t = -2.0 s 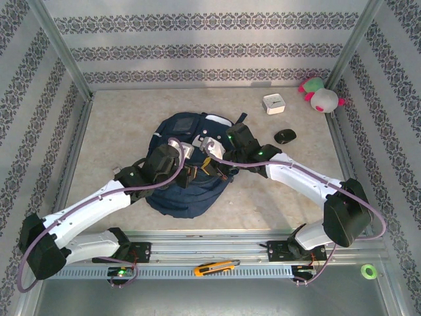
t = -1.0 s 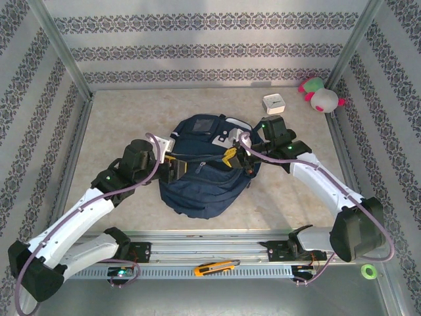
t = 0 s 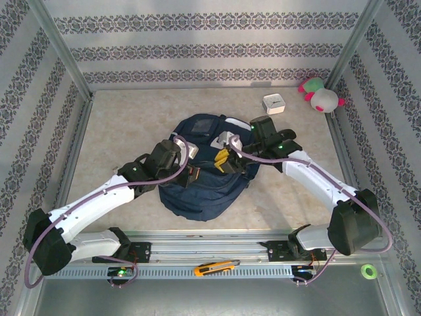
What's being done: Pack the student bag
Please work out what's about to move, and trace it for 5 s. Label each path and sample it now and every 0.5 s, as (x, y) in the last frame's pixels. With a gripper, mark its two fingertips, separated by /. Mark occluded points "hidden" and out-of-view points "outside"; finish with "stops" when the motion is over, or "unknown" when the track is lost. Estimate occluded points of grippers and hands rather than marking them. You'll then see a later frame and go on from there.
clear plastic case: (122, 178) (122, 178) (122, 178) hidden (122, 178) (122, 178) (122, 178) (123, 172) (139, 160) (173, 171) (187, 182)
robot's left gripper: (197, 171)/(197, 171) (197, 173)/(197, 173) (197, 172)/(197, 172) (176, 162)/(176, 162) (159, 156)/(168, 156) (112, 172)/(126, 163) (116, 182)/(126, 175) (118, 181)/(125, 175) (133, 157)/(140, 153) (174, 172)/(181, 172) (186, 183)/(193, 182)
robot's right gripper: (215, 165)/(216, 161) (204, 168)/(205, 157) (204, 174)/(206, 164) (217, 164)/(217, 164) (220, 167)/(220, 166) (217, 168)/(217, 167) (215, 168)/(215, 167) (215, 167)/(215, 166) (211, 156)/(212, 156) (211, 153)/(211, 153) (210, 153)/(211, 152)

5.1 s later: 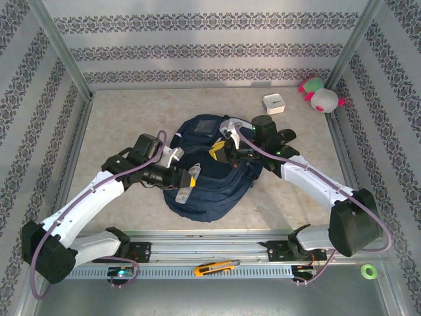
navy blue backpack: (210, 167) (210, 167) (210, 167) (210, 167) (211, 166) (211, 166) (207, 164) (202, 162) stops
clear plastic case: (188, 184) (192, 172) (203, 167) (207, 165) hidden hidden hidden hidden hidden hidden hidden
robot's left gripper: (187, 185)/(193, 184) (187, 173)/(194, 169) (198, 166)/(207, 158) (195, 164)/(202, 156) (160, 149)/(175, 147) (166, 150)/(178, 153) (181, 174)/(188, 176) (165, 165)/(179, 175) (171, 179)/(176, 197) (180, 184)/(181, 192) (183, 190)/(183, 190)
robot's right gripper: (210, 152)/(210, 152) (208, 153)/(208, 152) (208, 152)/(208, 151) (207, 152)/(208, 151) (214, 174)/(214, 165) (232, 178)/(240, 176) (229, 168)/(235, 169) (236, 141)/(245, 140) (238, 176)/(247, 177) (243, 193)/(250, 196) (242, 194)/(247, 196)

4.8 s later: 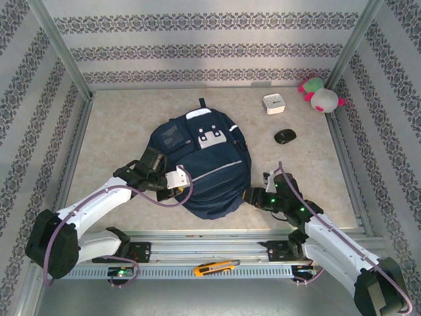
robot's left gripper: (182, 189)/(182, 189) (189, 195)/(189, 195) (191, 193)/(192, 196) (189, 192)/(191, 194) (194, 193)/(195, 194) (194, 184)/(201, 198) (190, 173)/(189, 192) (194, 183)/(194, 183) (199, 187)/(199, 187) (204, 185)/(204, 185) (204, 184)/(204, 184)
robot's right gripper: (243, 195)/(248, 197) (240, 193)/(244, 195) (234, 185)/(241, 187) (222, 187)/(228, 189) (220, 184)/(224, 186) (229, 170)/(236, 172) (229, 183)/(236, 179) (228, 185)/(234, 180) (212, 197)/(219, 194) (205, 194)/(211, 193) (208, 189)/(209, 189)

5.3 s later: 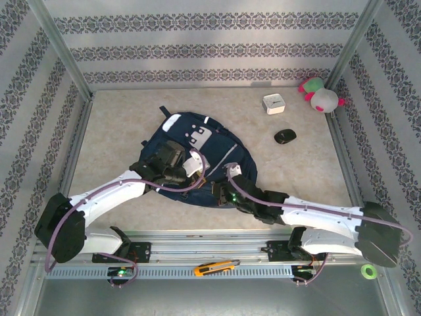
navy blue backpack: (198, 162) (194, 162) (190, 163) (188, 163) (188, 162) (187, 161) (187, 162) stops
robot's left gripper: (203, 180)/(203, 180) (201, 179)/(201, 179) (183, 180)/(184, 181) (183, 178)/(189, 194) (195, 179)/(197, 192) (196, 185)/(196, 186) (193, 182)/(193, 183) (189, 175)/(195, 192) (201, 175)/(207, 188) (205, 182)/(205, 182) (205, 183)/(205, 183)
robot's right gripper: (215, 186)/(215, 186) (229, 180)/(229, 180) (212, 192)/(212, 192) (207, 193)/(207, 193) (208, 193)/(208, 193) (206, 191)/(209, 188) (218, 180)/(218, 180) (219, 185)/(219, 185) (218, 185)/(218, 185) (217, 183)/(217, 183) (214, 186)/(217, 184)

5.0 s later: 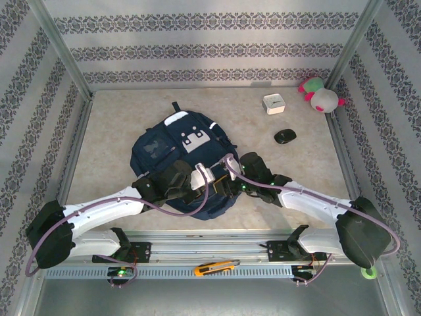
robot's left gripper: (205, 183)/(205, 183) (204, 183)/(204, 183) (198, 180)/(199, 182) (158, 174)/(175, 174) (154, 190)/(164, 184) (157, 180)/(165, 172) (161, 167)/(173, 158) (164, 155)/(176, 164) (193, 176)/(198, 193) (196, 181)/(196, 181) (187, 180)/(189, 185)
robot's right gripper: (214, 186)/(217, 184) (212, 184)/(213, 183) (219, 178)/(219, 178) (216, 185)/(216, 185) (216, 186)/(216, 186) (211, 192)/(211, 192) (209, 193)/(209, 193) (208, 192)/(208, 192) (207, 191)/(207, 191) (211, 184)/(211, 184) (217, 183)/(217, 183)

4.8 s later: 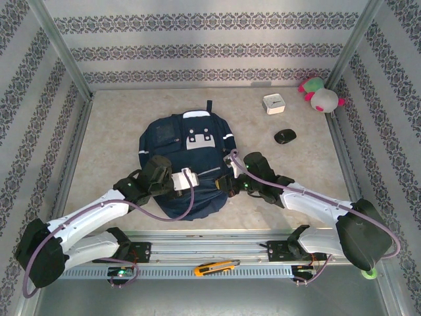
robot's left gripper: (188, 181)/(188, 181) (204, 175)/(209, 191) (208, 179)/(209, 180) (192, 189)/(192, 190) (193, 181)/(195, 195) (192, 190)/(192, 190) (197, 183)/(197, 183) (198, 185)/(198, 185) (197, 178)/(199, 195) (154, 158)/(175, 163) (152, 186)/(170, 185)
robot's right gripper: (217, 182)/(217, 182) (215, 186)/(215, 186) (215, 185)/(215, 185) (200, 195)/(200, 195) (198, 196)/(198, 196) (198, 194)/(198, 194) (216, 180)/(216, 180) (218, 173)/(218, 173) (225, 166)/(230, 166) (230, 155)/(242, 154) (220, 174)/(228, 173)

